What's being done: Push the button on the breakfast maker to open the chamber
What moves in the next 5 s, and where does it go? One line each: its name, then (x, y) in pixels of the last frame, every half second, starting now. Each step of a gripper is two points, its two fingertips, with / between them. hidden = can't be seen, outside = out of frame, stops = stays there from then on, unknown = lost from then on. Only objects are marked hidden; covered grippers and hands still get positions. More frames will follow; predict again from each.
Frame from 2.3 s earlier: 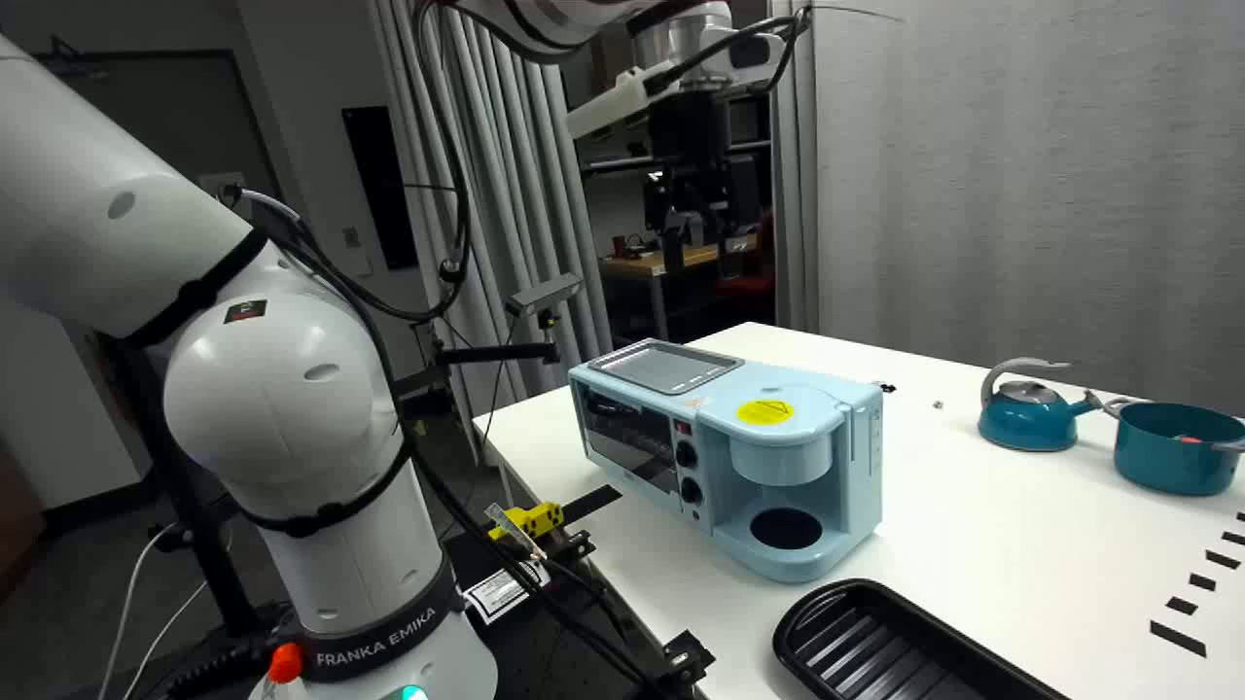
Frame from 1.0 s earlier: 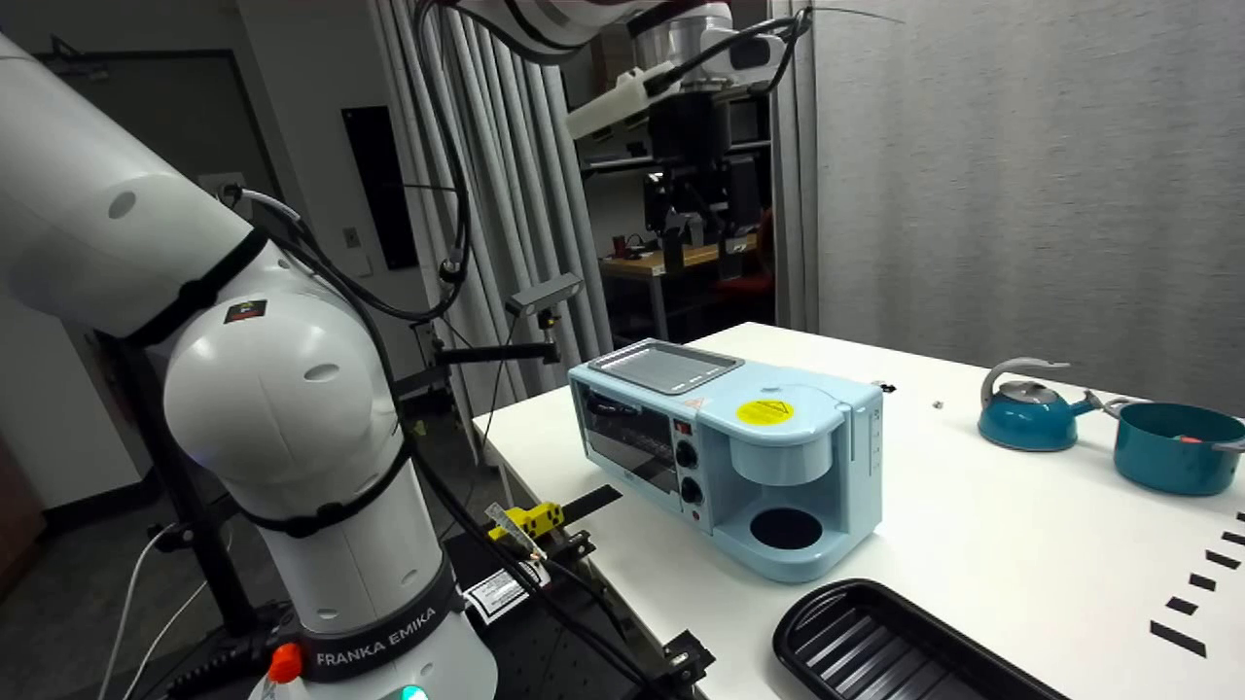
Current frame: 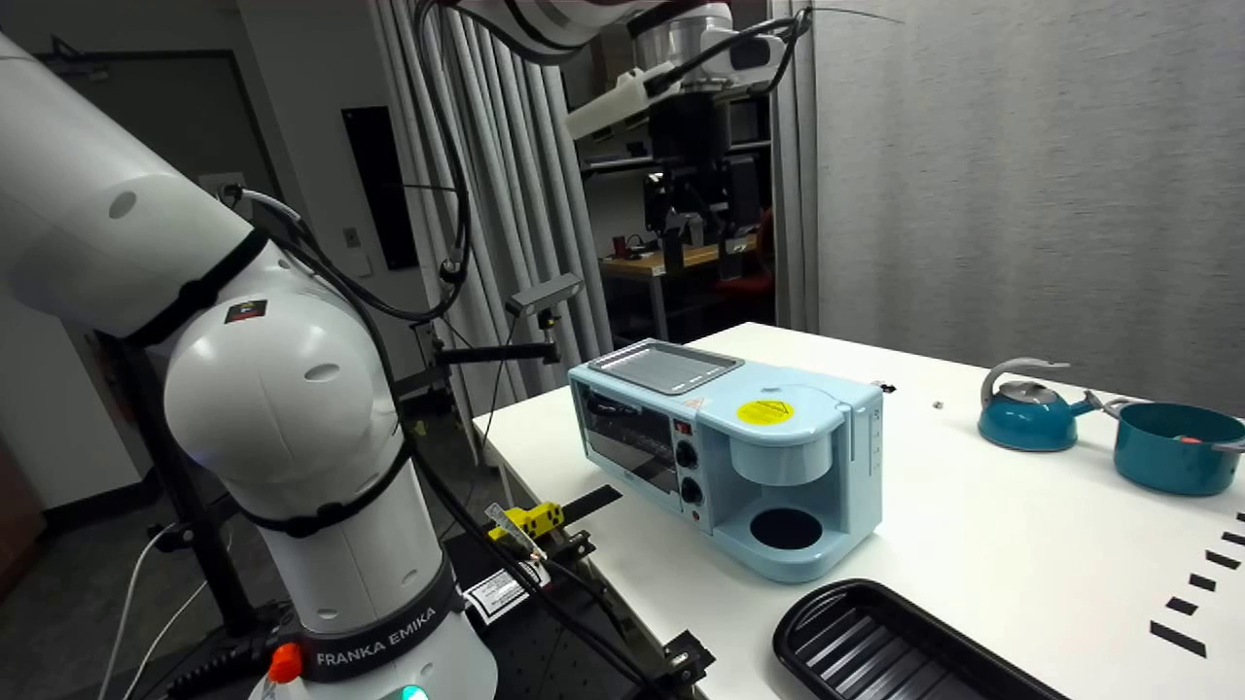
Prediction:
gripper: (731, 277)/(679, 272) (731, 277)/(679, 272) (746, 284)/(693, 278) (768, 296)/(714, 289) (764, 301)/(712, 294) (764, 302)/(712, 295) (762, 303)/(708, 295) (761, 304)/(707, 295) (787, 314)/(738, 305) (809, 332)/(758, 320) (814, 333)/(763, 321)

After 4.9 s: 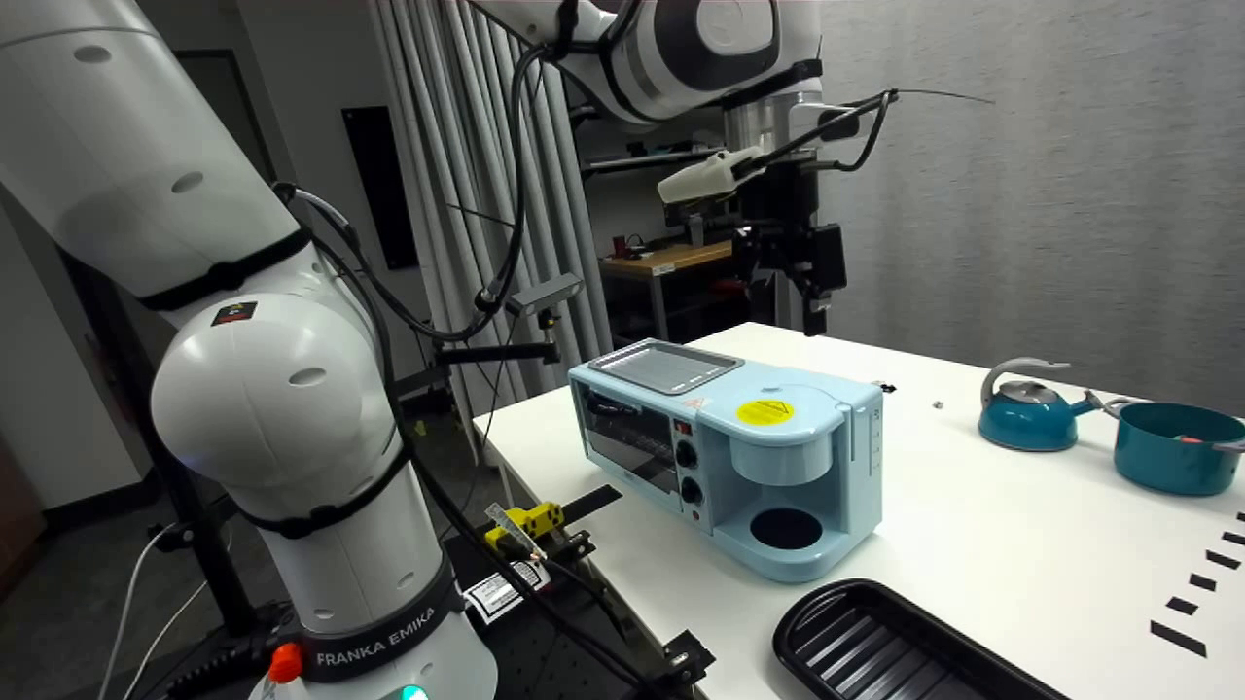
gripper: (814, 333)/(763, 321) (813, 334)/(763, 321) (816, 333)/(764, 322) (816, 332)/(763, 321) (817, 332)/(762, 321) (819, 331)/(759, 322) (817, 334)/(752, 325) (783, 357)/(721, 346) (801, 338)/(737, 330) (805, 342)/(744, 333) (798, 351)/(745, 340)

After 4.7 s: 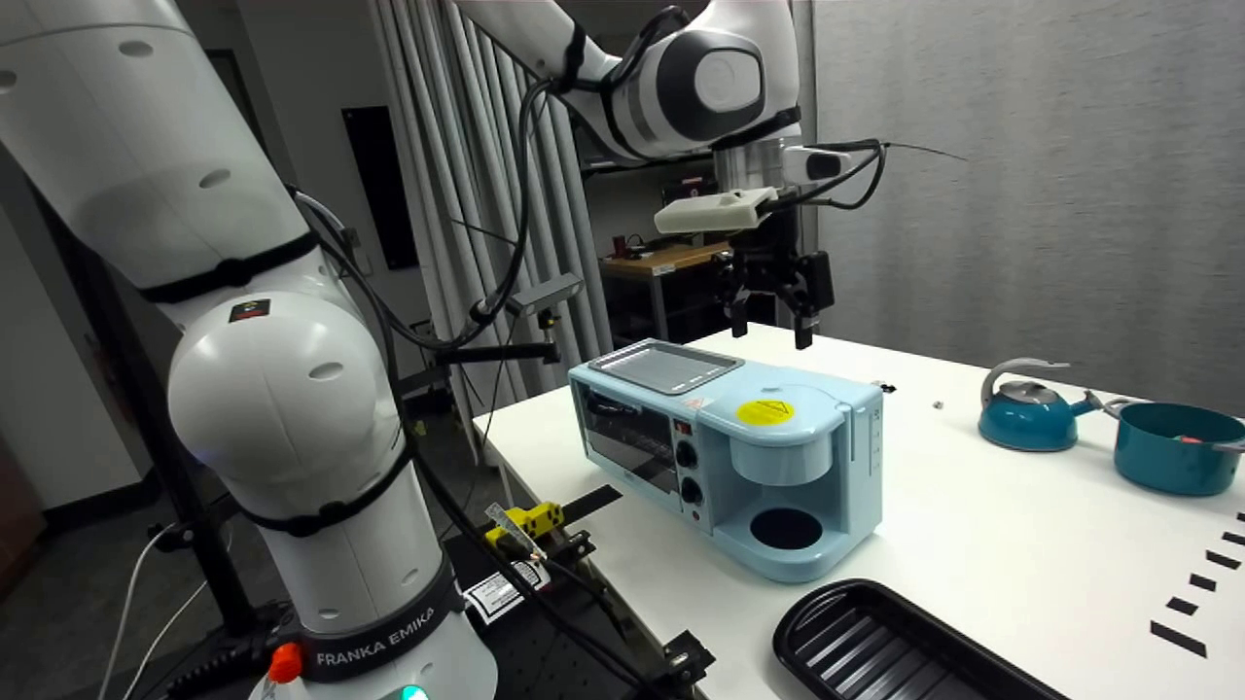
light blue coffee filter chamber: (782, 449) (782, 449) (782, 449) (782, 449) (782, 449) (782, 449) (786, 453) (797, 462) (808, 472) stops
gripper: (802, 346)/(743, 336) (793, 353)/(751, 344) (775, 352)/(766, 350) (767, 352)/(766, 352) (762, 355)/(761, 355) (760, 358)/(759, 358) (777, 388)/(776, 387) (782, 386)/(781, 385) (804, 355)/(803, 355) (803, 305)/(803, 304) (823, 255)/(822, 255)

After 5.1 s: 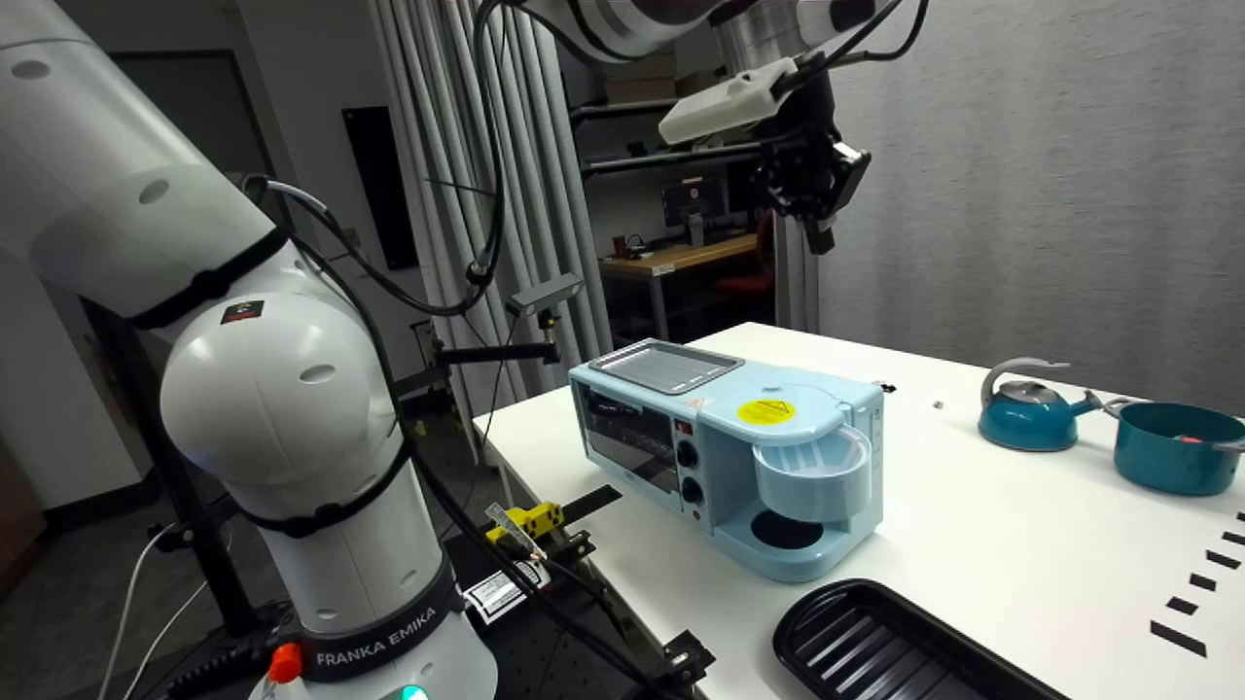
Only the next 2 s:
gripper: (825, 251)/(824, 251) (835, 245)/(793, 245) (838, 243)/(769, 242) stops

